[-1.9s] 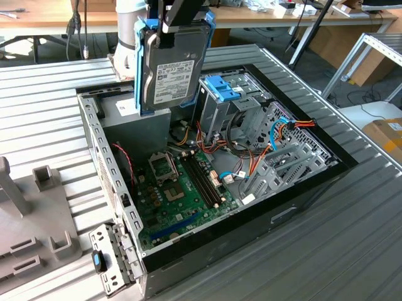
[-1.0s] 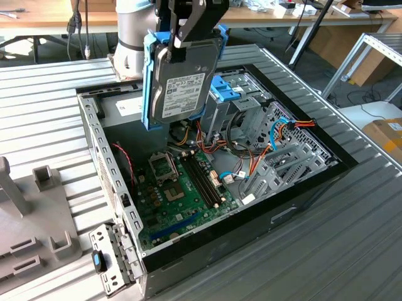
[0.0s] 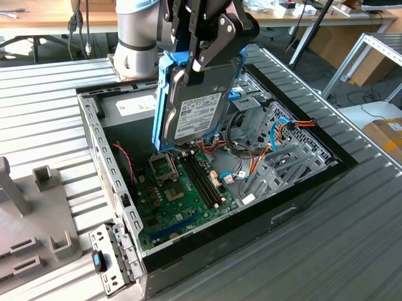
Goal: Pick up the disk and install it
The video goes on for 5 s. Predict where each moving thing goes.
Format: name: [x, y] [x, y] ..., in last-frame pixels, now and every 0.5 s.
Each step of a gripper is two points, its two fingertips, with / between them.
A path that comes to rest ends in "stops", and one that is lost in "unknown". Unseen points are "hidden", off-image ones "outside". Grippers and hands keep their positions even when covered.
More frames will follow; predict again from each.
hard disk in blue caddy: [197, 100] [199, 103] [201, 105] [201, 105] [206, 105] [212, 104] [217, 106] [222, 110] [228, 110] [233, 111] [237, 113]
gripper: [185, 70]/[195, 84] [188, 74]/[199, 89] [189, 75]/[200, 90] [190, 75]/[200, 90] [197, 74]/[208, 88] [204, 73]/[215, 87] [209, 77]/[220, 92] [214, 80]/[226, 95] [220, 80]/[232, 94] [228, 82]/[240, 96] [236, 83]/[248, 97]

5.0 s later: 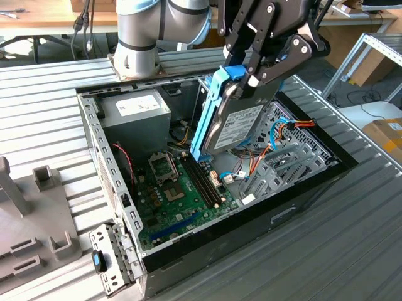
hard disk in blue caddy: [237, 113] [243, 114] [249, 115] [254, 116] [260, 116] [268, 115] [271, 116] [274, 117] [276, 117] [284, 114] [291, 112]
gripper: [236, 83]/[248, 97] [246, 83]/[259, 97] [249, 84]/[261, 99] [253, 88]/[266, 103] [261, 87]/[274, 102] [269, 87]/[282, 101] [274, 88]/[287, 102] [275, 89]/[288, 103] [280, 88]/[294, 102] [282, 88]/[295, 102] [291, 86]/[305, 99]

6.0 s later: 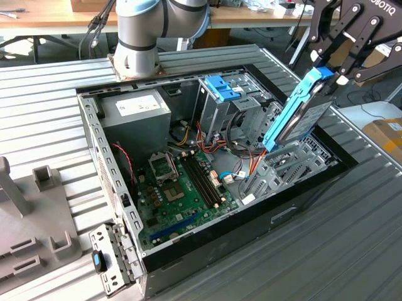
gripper: [317, 80]/[331, 93] [319, 80]/[332, 92] [320, 80]/[333, 92] [319, 81]/[332, 94] [322, 81]/[335, 94] [322, 81]/[335, 94] [322, 81]/[335, 94] [323, 82]/[336, 94] [323, 83]/[336, 95] stops

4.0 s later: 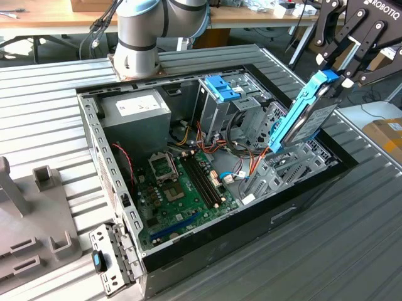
hard disk in blue caddy: [311, 110] [311, 112] [311, 113] [310, 114] [310, 115] [309, 116] [309, 117] [308, 119] [307, 120] [307, 121] [306, 123]
gripper: [323, 83]/[336, 95] [323, 84]/[336, 96] [324, 86]/[337, 98] [322, 88]/[336, 100] [322, 88]/[335, 100] [322, 88]/[336, 101] [321, 91]/[334, 103] [321, 92]/[334, 104] [319, 96]/[331, 108] stops

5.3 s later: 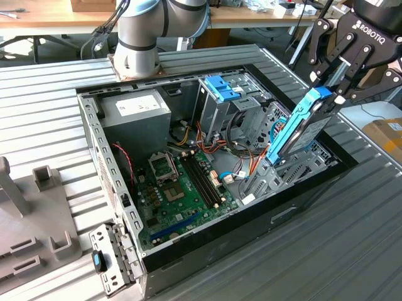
gripper: [318, 98]/[331, 110] [317, 99]/[330, 111] [317, 100]/[330, 111] [315, 102]/[328, 114] [315, 104]/[327, 116] [315, 105]/[328, 117] [316, 105]/[328, 117] [316, 106]/[328, 118] [318, 107]/[330, 119] [319, 106]/[331, 117] [318, 104]/[330, 116]

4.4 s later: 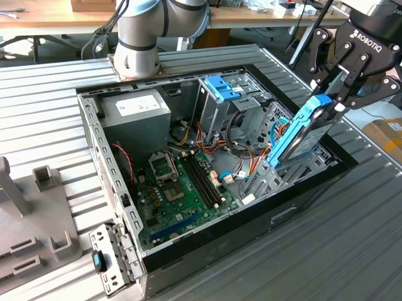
hard disk in blue caddy: [306, 130] [305, 129] [304, 130] [302, 133] [300, 136] [297, 140] [293, 145] [291, 149] [289, 153] [286, 156] [286, 157]
gripper: [319, 106]/[331, 117] [318, 104]/[330, 116] [316, 106]/[329, 118] [314, 110]/[326, 122] [312, 113]/[324, 125] [311, 116]/[322, 128] [307, 123]/[318, 135] [304, 128]/[314, 140] [302, 132]/[312, 144] [299, 137]/[309, 148] [298, 139]/[308, 150]

